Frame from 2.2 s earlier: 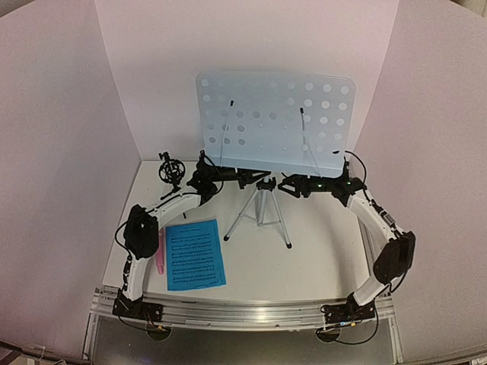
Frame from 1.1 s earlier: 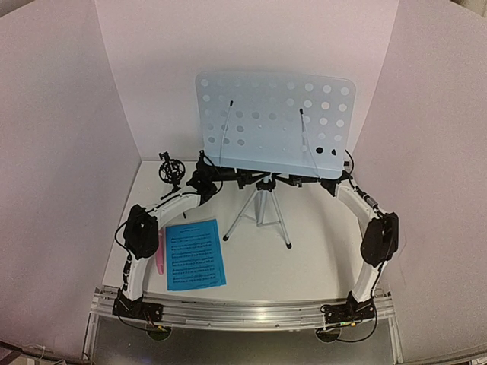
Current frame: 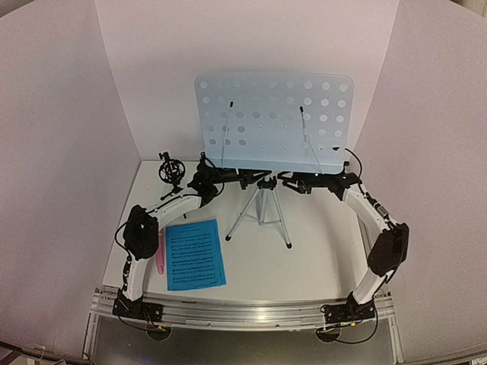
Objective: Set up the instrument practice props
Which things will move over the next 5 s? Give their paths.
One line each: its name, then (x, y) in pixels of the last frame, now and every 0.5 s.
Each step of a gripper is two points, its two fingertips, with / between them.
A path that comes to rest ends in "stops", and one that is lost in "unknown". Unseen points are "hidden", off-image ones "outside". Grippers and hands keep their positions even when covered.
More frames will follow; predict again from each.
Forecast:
left gripper: (272, 168)/(272, 172) (272, 168)/(272, 172) (269, 168)/(270, 173) (269, 168)/(270, 173) (269, 168)/(270, 173) (269, 168)/(270, 173) (269, 168)/(269, 173) (266, 168)/(268, 175) (261, 170)/(263, 182) (254, 172)/(256, 189) (243, 175)/(246, 197)
right gripper: (278, 174)/(278, 178) (288, 179)/(288, 182) (278, 179)/(278, 182) (268, 177)/(269, 181) (268, 176)/(269, 180) (269, 175)/(269, 179) (270, 175)/(271, 180) (276, 173)/(280, 181) (297, 165)/(301, 173) (333, 148)/(335, 156) (352, 123)/(350, 127)

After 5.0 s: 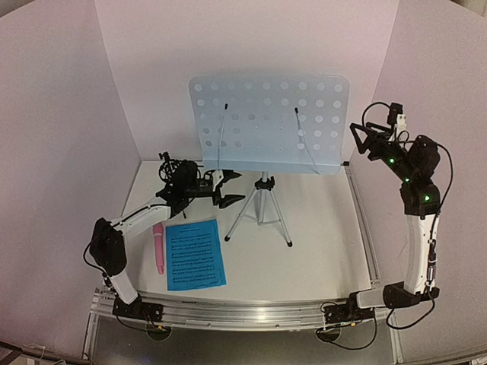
left gripper: (243, 175)/(246, 197) (228, 187)/(232, 210) (224, 191)/(229, 214) (222, 193)/(228, 215) (222, 195)/(227, 217) (219, 197)/(224, 220) (214, 200)/(215, 226) (204, 216)/(198, 243) (193, 240)/(181, 264) (193, 241)/(179, 262) (191, 248)/(178, 265)
right gripper: (352, 123)/(350, 127) (336, 125)/(334, 129) (330, 138)/(328, 143) (328, 143)/(327, 147) (329, 146)/(327, 151) (331, 149)/(328, 153) (336, 155)/(334, 159) (345, 176)/(342, 179) (320, 233)/(318, 236) (234, 266)/(235, 274) (220, 251)/(222, 258)

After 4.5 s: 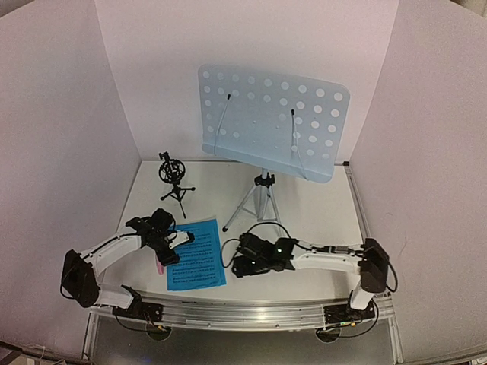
left gripper: (193, 241)/(179, 262) (191, 249)/(178, 265) (190, 256)/(177, 269) stops
right gripper: (234, 266)/(235, 274) (219, 250)/(221, 257) (205, 235)/(208, 241) (206, 239)/(209, 244) (206, 239)/(209, 245) (209, 236)/(212, 242) (209, 238)/(212, 244) (209, 240)/(212, 246) (209, 242)/(213, 247) (211, 243)/(214, 248) (213, 245)/(215, 249)

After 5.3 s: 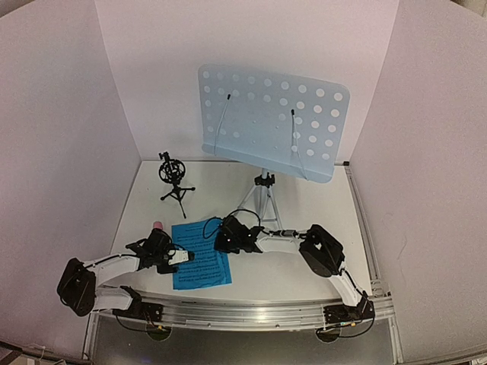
blue sheet music page: (199, 253) (193, 243) (188, 232) (188, 220) (187, 211) (185, 204) (186, 210) (188, 216) (192, 218) (190, 216) (189, 214)
left gripper: (192, 259)/(178, 271) (171, 236)/(173, 249) (150, 210)/(167, 226) (158, 206)/(177, 224) (168, 208)/(177, 218) (170, 212)/(170, 215) (171, 218)/(171, 219) stops
right gripper: (215, 246)/(215, 249) (207, 237)/(208, 240) (199, 228)/(200, 230) (204, 221)/(204, 223) (213, 211)/(213, 213) (226, 197)/(221, 207) (232, 194)/(218, 213) (228, 211)/(224, 218) (229, 221)/(229, 224) (233, 214)/(229, 222) (236, 207)/(229, 220)

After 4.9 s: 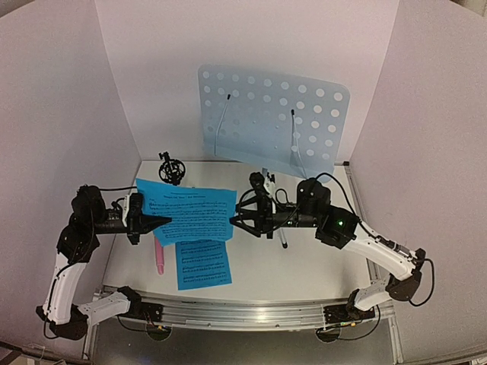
blue sheet music page: (189, 214) (192, 210) (201, 194) (206, 186) (253, 163) (253, 147) (256, 144) (261, 146) (264, 148) (262, 144) (264, 137)
left gripper: (172, 219)/(172, 221) (176, 216)/(176, 217) (174, 204)/(174, 206) (177, 192)/(177, 195) (173, 155)/(182, 176) (186, 142)/(195, 166) (197, 130)/(206, 150) (206, 118)/(215, 133) (216, 112)/(224, 122) (219, 119)/(224, 125) (222, 125)/(224, 127)
right gripper: (236, 207)/(229, 221) (226, 213)/(226, 215) (235, 197)/(235, 199) (238, 191)/(238, 194) (291, 157)/(290, 160) (287, 143)/(285, 146) (288, 141)/(286, 144) (292, 142)/(289, 145) (294, 144)/(292, 147) (294, 140)/(291, 143) (295, 134)/(293, 136)

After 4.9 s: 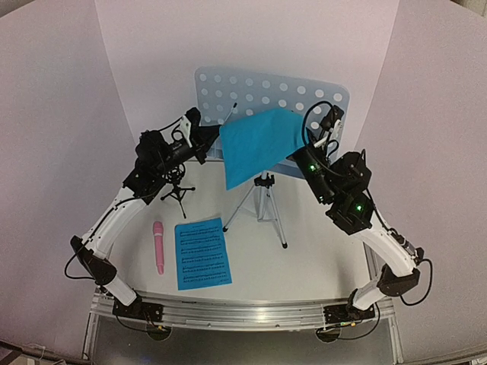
blue sheet music page: (261, 141) (275, 124) (289, 108) (271, 107) (252, 110) (236, 117) (235, 127) (239, 125) (236, 122) stops
right gripper: (293, 137)/(291, 139) (304, 123)/(301, 125) (315, 109)/(312, 110) (298, 108)/(295, 109) (274, 111)/(271, 112) (255, 118)/(252, 120) (256, 127)/(254, 129) (267, 131)/(265, 133) (260, 136)/(258, 139) (263, 136)/(260, 139) (264, 134)/(262, 137)

